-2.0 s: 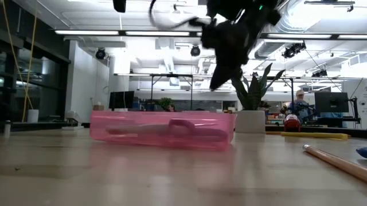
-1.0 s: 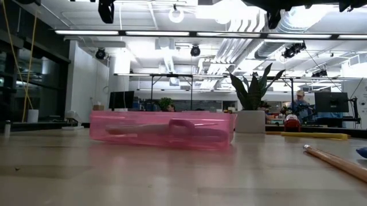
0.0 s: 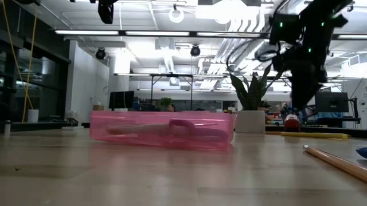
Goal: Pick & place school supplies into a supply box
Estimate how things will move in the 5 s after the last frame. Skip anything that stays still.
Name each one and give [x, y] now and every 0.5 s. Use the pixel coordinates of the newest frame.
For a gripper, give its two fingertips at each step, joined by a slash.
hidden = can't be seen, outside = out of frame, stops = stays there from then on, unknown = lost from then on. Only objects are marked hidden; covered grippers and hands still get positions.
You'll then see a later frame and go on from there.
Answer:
yellow highlighter: [315, 135] [315, 135] [315, 135] [300, 116] [268, 62] [236, 9] [212, 19] [195, 83] [191, 112] [185, 123] [185, 123]
robot's right gripper: [296, 107]/[302, 108] [300, 132]/[306, 132] [306, 139]/[308, 139] [287, 113]/[287, 113] [228, 15]/[228, 15] outside [209, 2]/[209, 2] [178, 81]/[178, 81] [187, 108]/[187, 109] [187, 99]/[191, 106] [230, 66]/[230, 76]

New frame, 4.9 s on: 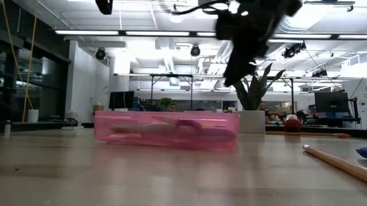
orange pencil with eraser cap: [304, 134] [304, 134] [304, 134] [304, 134] [304, 134] [304, 134] [306, 134] [297, 124] [244, 71] [207, 21] [198, 20]
robot's right gripper: [226, 77]/[227, 85] [228, 7]/[228, 18] [230, 3]/[230, 14] [247, 48]/[253, 55] [308, 110]/[313, 110] [308, 134]/[311, 133] [311, 137]/[311, 137] [313, 128]/[313, 128] [237, 73]/[237, 73] [201, 5]/[201, 5] [198, 10]/[198, 10]

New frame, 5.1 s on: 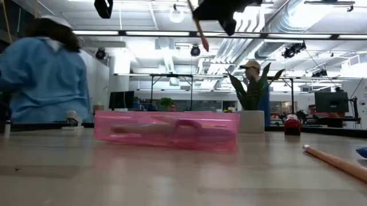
pink translucent supply box: [167, 130] [170, 130] [174, 130] [178, 130] [181, 130] [181, 130] [181, 130] [181, 130] [181, 130] [186, 130] [187, 130]
yellow highlighter: [185, 123] [187, 123] [190, 124] [193, 124] [196, 124] [196, 124] [196, 124] [196, 124] [196, 124] [183, 124] [183, 124]
orange pencil with eraser cap: [197, 22] [194, 53] [191, 84] [186, 104] [182, 113] [182, 114] [182, 114] [183, 115] [183, 117] [185, 122] [185, 122]
scissors: [184, 130] [188, 131] [191, 131] [196, 131] [198, 132] [198, 132] [198, 132] [198, 132] [198, 132] [205, 133] [206, 133]
robot's right gripper: [194, 18]/[194, 18] [183, 88]/[183, 88] [199, 103]/[199, 103] [208, 101]/[207, 103] [218, 92]/[213, 98] [196, 71]/[195, 72] [168, 102]/[168, 103] [165, 84]/[165, 84] [159, 109]/[159, 109] [172, 115]/[172, 115] [189, 78]/[189, 78]

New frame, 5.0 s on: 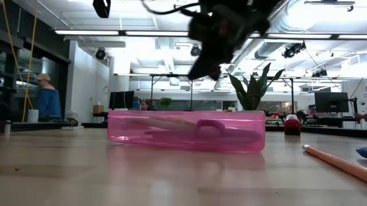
orange pencil with metal ferrule: [342, 164] [342, 164] [342, 164] [342, 164] [342, 164] [342, 164] [342, 163] [346, 159] [331, 150] [326, 77] [321, 72]
robot's right gripper: [189, 78]/[189, 78] [221, 29]/[221, 29] [223, 21]/[223, 21] [247, 25]/[247, 25] [322, 49]/[337, 63] [316, 141]/[361, 152] [329, 158]/[363, 164] [341, 176]/[357, 179] [324, 157]/[324, 157] [319, 71]/[319, 71] [314, 72]/[314, 72]

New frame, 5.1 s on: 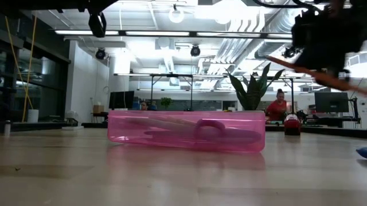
pink translucent supply box: [187, 130] [187, 130] [187, 130] [187, 130] [189, 131] [194, 131] stops
yellow highlighter: [183, 124] [183, 124] [183, 124] [183, 124] [186, 124] [191, 124] stops
orange pencil with eraser cap: [185, 122] [185, 122] [185, 122] [185, 122] [187, 122] [192, 122] stops
orange pencil with metal ferrule: [320, 76] [245, 26] [238, 16] [226, 31] [210, 75] [216, 103] [215, 111] [213, 124] stops
scissors: [206, 133] [206, 133] [206, 133] [206, 133] [209, 133] [214, 133] stops
robot's right gripper: [296, 69]/[296, 69] [243, 20]/[243, 20] [238, 3]/[238, 3] [220, 10]/[220, 10] [185, 69]/[185, 69] [199, 94]/[199, 94] [199, 88]/[201, 97] [234, 63]/[232, 75] [227, 7]/[225, 22] [227, 4]/[224, 18] [226, 4]/[224, 19]

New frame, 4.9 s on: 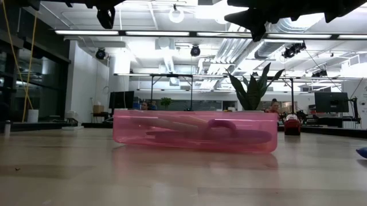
blue pen: [364, 153] [364, 153] [364, 153] [362, 153] [359, 152] [322, 90] [244, 39] [211, 12] [208, 5] [204, 17] [213, 92]
robot's right gripper: [227, 4]/[224, 18] [295, 36]/[304, 55] [366, 88]/outside outside outside [301, 83]/[301, 83] [234, 34]/[234, 34] outside outside [200, 10]/[200, 10] [203, 83]/[203, 83]

